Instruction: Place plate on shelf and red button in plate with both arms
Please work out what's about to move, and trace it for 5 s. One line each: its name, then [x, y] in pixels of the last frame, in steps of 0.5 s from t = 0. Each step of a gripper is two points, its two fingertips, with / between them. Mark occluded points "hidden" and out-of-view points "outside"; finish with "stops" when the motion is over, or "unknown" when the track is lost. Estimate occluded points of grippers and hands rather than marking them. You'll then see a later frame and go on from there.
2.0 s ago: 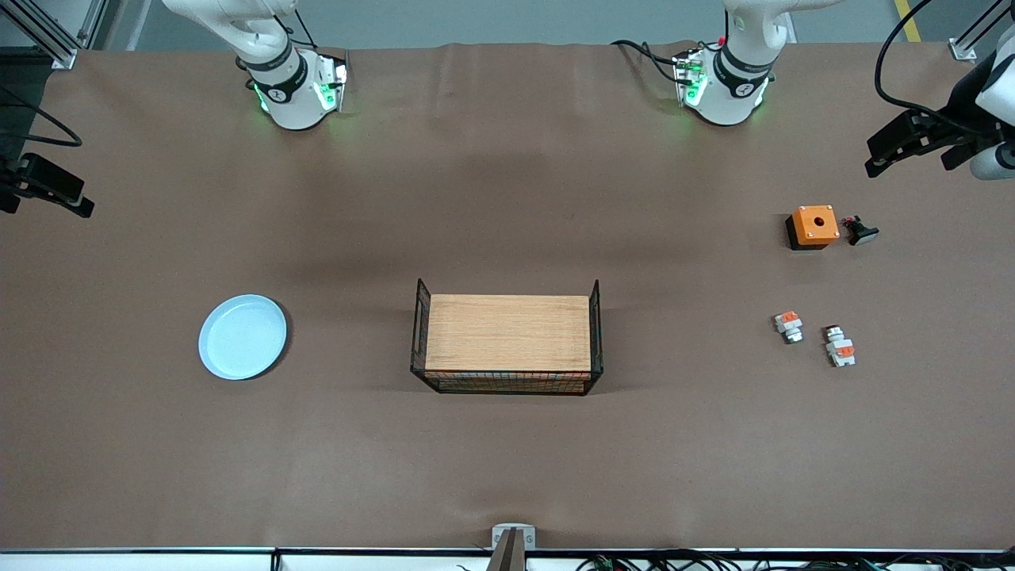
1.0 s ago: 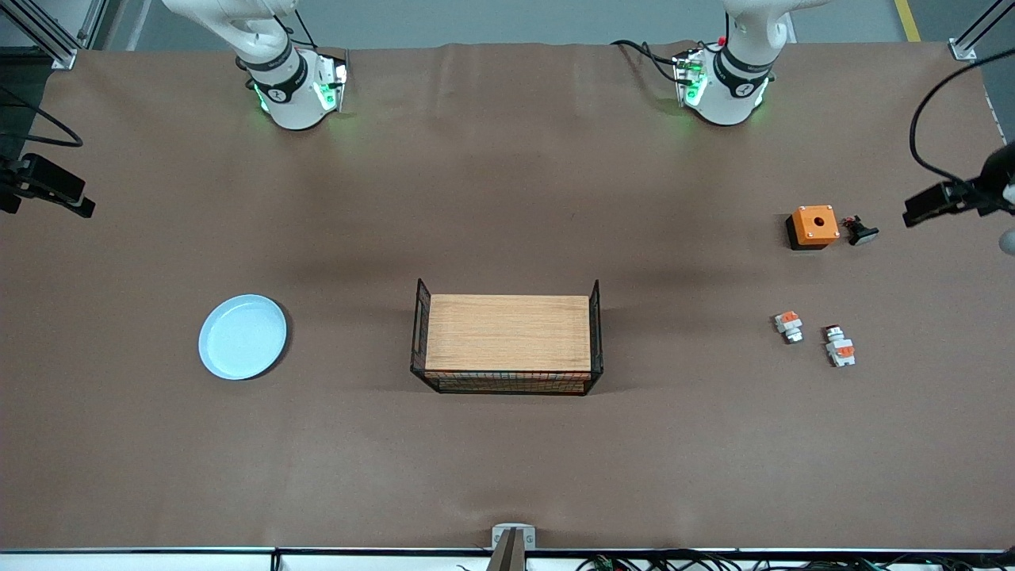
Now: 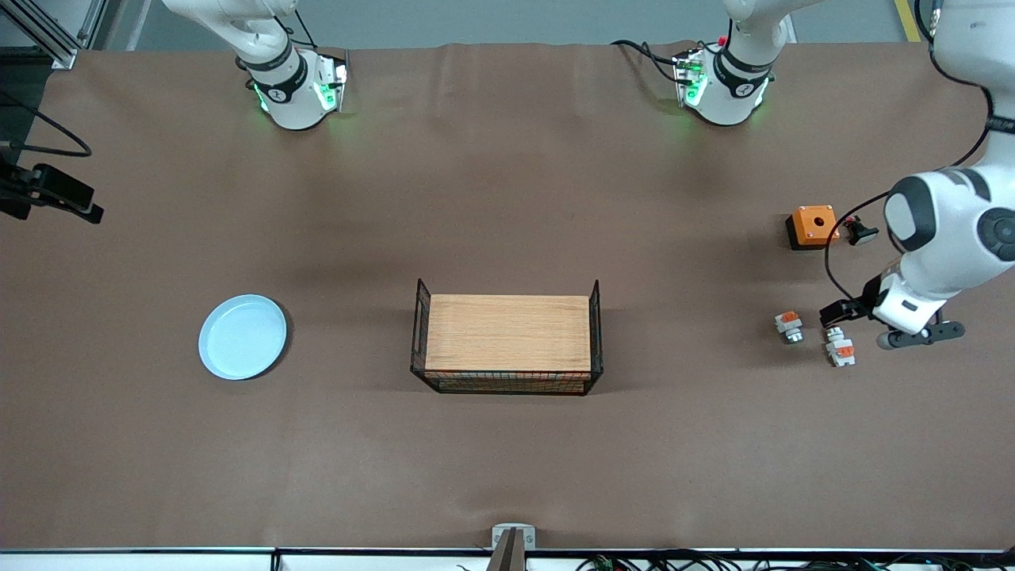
light blue plate: [243, 336] [243, 336] [243, 336] [243, 336] [243, 336] [244, 336] [247, 338] [246, 343] [267, 319] [306, 268] [349, 229]
red button with white body: [839, 346] [839, 346] [840, 347] [844, 350] [848, 340] [851, 325] [841, 315] [821, 309] [808, 308] [802, 310] [795, 312]
robot's left gripper: [826, 324]/[867, 316] [820, 341]/[857, 333] [822, 350]/[855, 343] [831, 353]/[848, 349] [848, 355]/[867, 352] [845, 336]/[867, 333] [826, 322]/[848, 316] [800, 318]/[821, 310] [798, 314]/[818, 305] [784, 316]/[806, 309] [781, 320]/[803, 312]
robot's right gripper: [31, 214]/[99, 218] [93, 272]/[149, 277] [143, 307]/[189, 313] [161, 330]/[203, 335] [181, 330]/[217, 335] [195, 330]/[215, 333] [204, 331]/[211, 332] [206, 336]/[207, 336] [191, 326]/[192, 326] [203, 252]/[205, 253] [322, 171]/[323, 173]

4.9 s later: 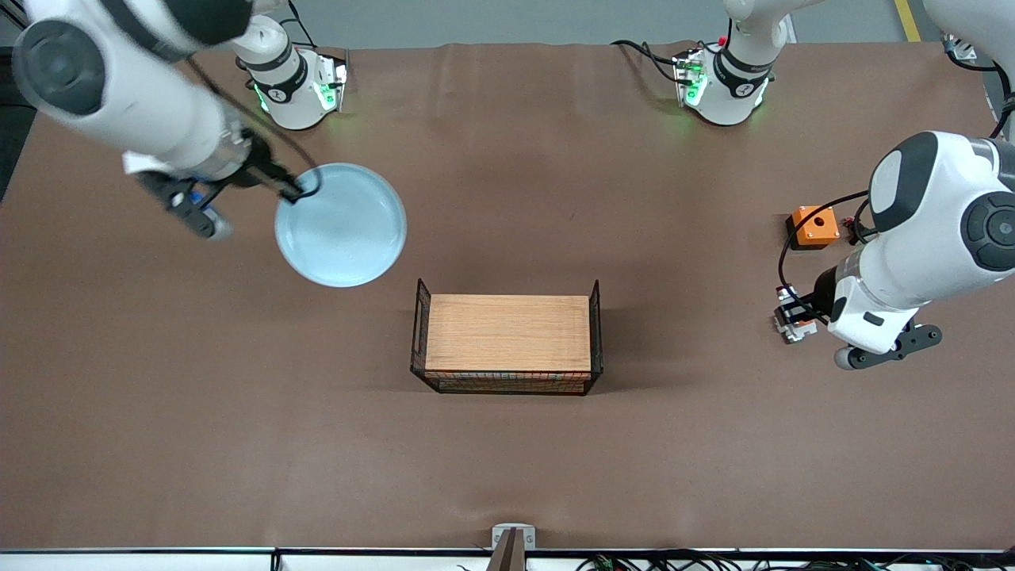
light blue plate: [339, 225] [403, 252] [466, 279] [503, 304] [506, 317] stops
red button with white body: [796, 312] [788, 312] [780, 311] [775, 310] [757, 304] [714, 288] [643, 264] [577, 282] [532, 311] [517, 309] [515, 309]
robot's left gripper: [782, 319]/[803, 312] [773, 319]/[794, 313] [759, 319]/[782, 313] [758, 317]/[780, 311] [753, 315]/[776, 309] [708, 303]/[729, 295] [634, 272]/[653, 262] [566, 295]/[583, 283] [522, 323]/[538, 311] [506, 326]/[533, 310] [571, 314]/[618, 289]
robot's right gripper: [298, 182]/[300, 183] [422, 165]/[423, 166] [479, 225]/[479, 227] [491, 250]/[492, 251] [497, 267]/[497, 268] [496, 274]/[496, 276] [493, 271]/[497, 290] [476, 235]/[487, 284] [371, 149]/[401, 198] [230, 131]/[273, 167] [157, 143]/[205, 165]

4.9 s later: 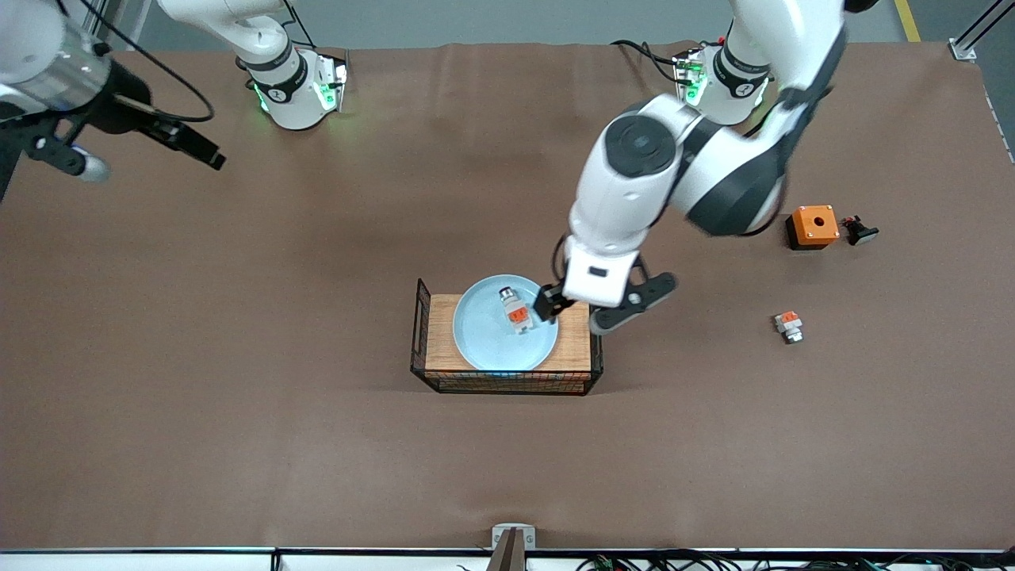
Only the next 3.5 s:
robot's left gripper: [551, 318]/[596, 293] [733, 278]/[795, 258] [839, 254]/[905, 233] [916, 213]/[988, 200] [911, 211]/[984, 201] [884, 202]/[957, 193] [863, 171]/[931, 165] [863, 163]/[931, 158]
robot's right gripper: [172, 139]/[220, 163] [92, 159]/[145, 173] [53, 164]/[112, 176] [34, 204]/[97, 216] [27, 210]/[93, 217] stops

